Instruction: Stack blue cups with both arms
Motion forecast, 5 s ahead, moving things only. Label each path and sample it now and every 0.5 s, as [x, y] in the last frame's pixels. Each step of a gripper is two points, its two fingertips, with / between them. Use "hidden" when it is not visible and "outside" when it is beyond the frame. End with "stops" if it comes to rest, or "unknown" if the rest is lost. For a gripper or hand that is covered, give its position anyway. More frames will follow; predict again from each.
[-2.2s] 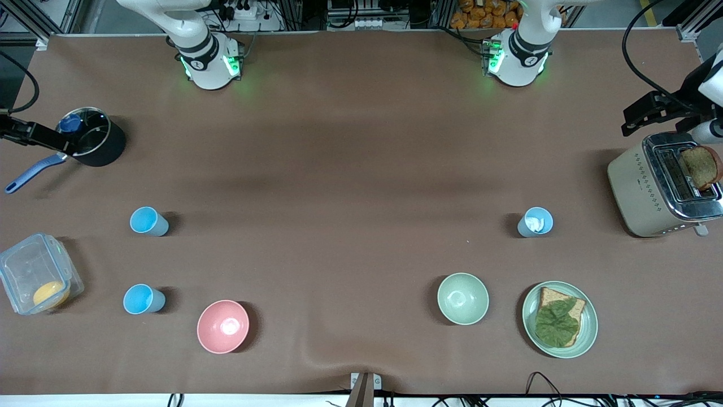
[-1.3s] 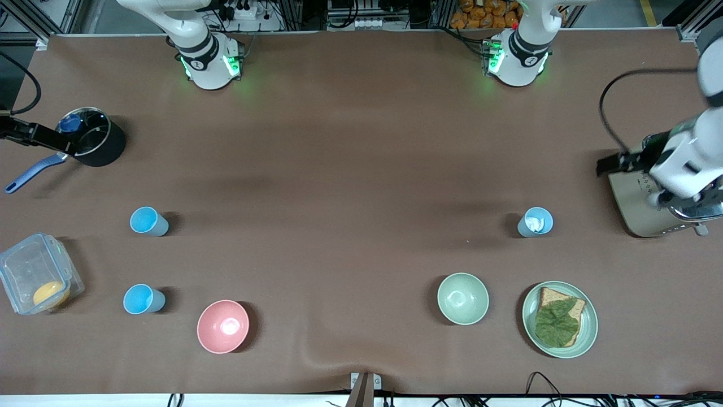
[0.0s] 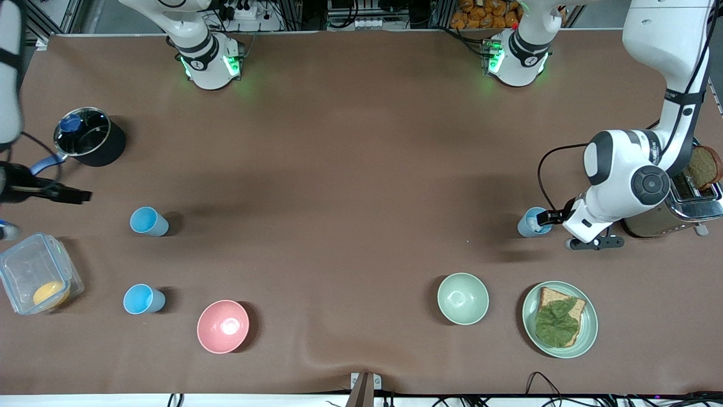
blue cup with white contents: [535, 222] [533, 223] [514, 218] [470, 204] [416, 185] [382, 179] [366, 183] stops
robot's left gripper: [541, 224]/[570, 222] [542, 225]/[555, 224] [530, 223]/[530, 223] [479, 206]/[480, 206] [426, 185]/[427, 184] [391, 178]/[392, 177] [374, 179]/[375, 179] [366, 185]/[382, 179] [398, 197]/[428, 181] [488, 208]/[527, 196] [560, 209]/[604, 202]
robot's right gripper: [51, 184]/[87, 196] [22, 183]/[54, 188] [46, 196]/[76, 201] [91, 212]/[121, 217] [105, 213]/[133, 216] [109, 214]/[136, 215] [119, 215]/[145, 216] [127, 214]/[152, 216] [133, 213]/[148, 214] [138, 213]/[140, 213] [154, 222]/[156, 222]

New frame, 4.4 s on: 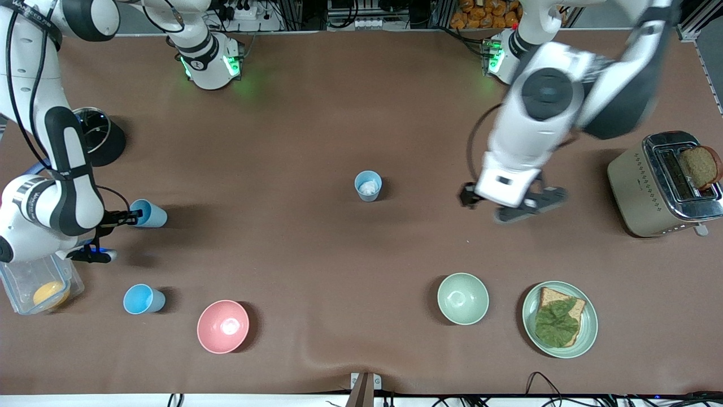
empty blue cup: [148, 214] [161, 218] [173, 222] [229, 214] [297, 193] [351, 176] [367, 172] [370, 173] [368, 178] stops
robot's left gripper: [471, 206]/[509, 192] [549, 212]/[593, 205] [577, 192]/[621, 185] [594, 182]/[638, 178] [601, 165]/[647, 163] [599, 159]/[644, 158] stops
robot's right gripper: [138, 212]/[140, 213] [148, 220]/[150, 220] [158, 219]/[160, 219] [216, 212]/[218, 212] [309, 167]/[311, 167] [350, 166]/[352, 167] [360, 163]/[361, 164] [360, 167]/[362, 168] [355, 168]/[363, 171] [329, 171]/[358, 182] [233, 191]/[266, 202]

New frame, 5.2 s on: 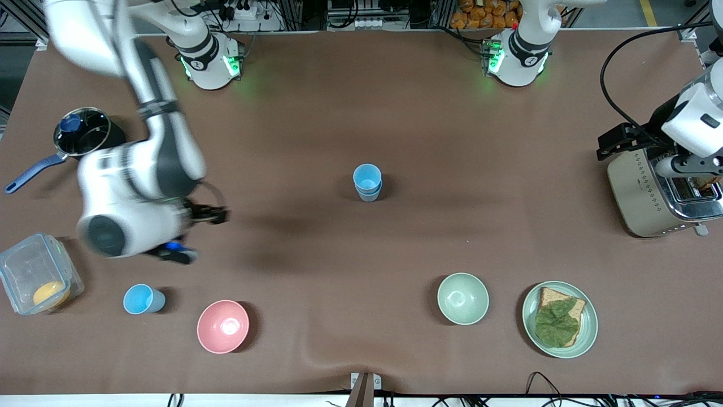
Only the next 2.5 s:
robot's left gripper: [600, 157]/[646, 156] [611, 155]/[659, 153] [612, 154]/[659, 153] [618, 144]/[666, 142] stops
robot's right gripper: [189, 200]/[223, 209] [112, 208]/[149, 212] [28, 174]/[71, 170] [26, 143]/[73, 137] [7, 147]/[55, 143] [7, 144]/[55, 140]

